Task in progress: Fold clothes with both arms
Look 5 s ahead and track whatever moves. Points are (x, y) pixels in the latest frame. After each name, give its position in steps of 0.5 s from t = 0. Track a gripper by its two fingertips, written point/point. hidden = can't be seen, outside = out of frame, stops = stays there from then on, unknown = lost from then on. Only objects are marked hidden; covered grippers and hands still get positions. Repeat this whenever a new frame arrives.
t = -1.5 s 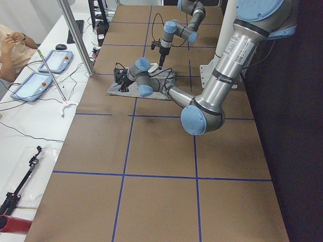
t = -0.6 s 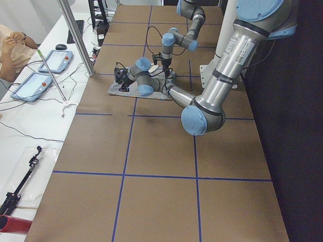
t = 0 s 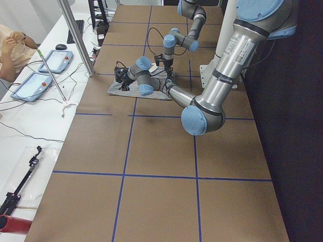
robot's right gripper: (168, 79)/(166, 72) (169, 73)/(166, 66) (168, 63)/(164, 57) (169, 60)/(165, 53) (162, 70)/(159, 63) (159, 75)/(156, 68) (157, 75)/(154, 68) (155, 69)/(151, 62) (152, 62)/(149, 55) (159, 66)/(159, 59) (170, 69)/(173, 64)

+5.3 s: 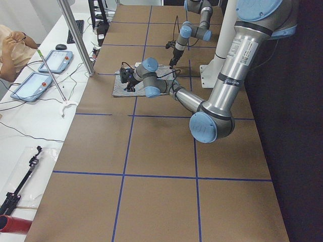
robot's left gripper: (125, 90)/(124, 84) (125, 90)/(124, 83) (125, 90)/(124, 84) (127, 85)/(126, 78) (156, 77)/(153, 71) (175, 87)/(172, 82) (179, 91)/(176, 86) (180, 92)/(177, 88) (180, 93)/(177, 89) (178, 89)/(178, 89) (179, 76)/(179, 76)
robot's right gripper: (171, 70)/(174, 66) (170, 70)/(174, 67) (171, 70)/(172, 69) (171, 68)/(171, 68) (172, 66)/(172, 65) (172, 65)/(172, 65) (172, 65)/(173, 65) (173, 65)/(173, 65) (173, 66)/(173, 65) (173, 65)/(173, 65) (177, 57)/(177, 57)

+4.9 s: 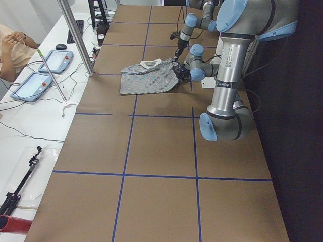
striped shirt: (149, 78) (147, 78) (144, 78) (142, 79) (140, 78) stops
robot's left gripper: (179, 81)/(179, 81) (167, 70)/(167, 70) (150, 74)/(150, 74) (138, 81)/(138, 81) (121, 91)/(120, 88) (122, 86)/(120, 78) (122, 88)/(122, 80) (108, 106)/(112, 98) (105, 128)/(111, 119) (111, 146)/(118, 134) (131, 165)/(140, 148)
robot's right gripper: (176, 61)/(176, 61) (168, 54)/(168, 54) (151, 55)/(151, 55) (139, 59)/(139, 59) (126, 63)/(128, 61) (121, 57)/(126, 53) (121, 42)/(124, 37) (123, 25)/(125, 21) (130, 19)/(130, 15) (138, 13)/(137, 10) (143, 9)/(142, 7)

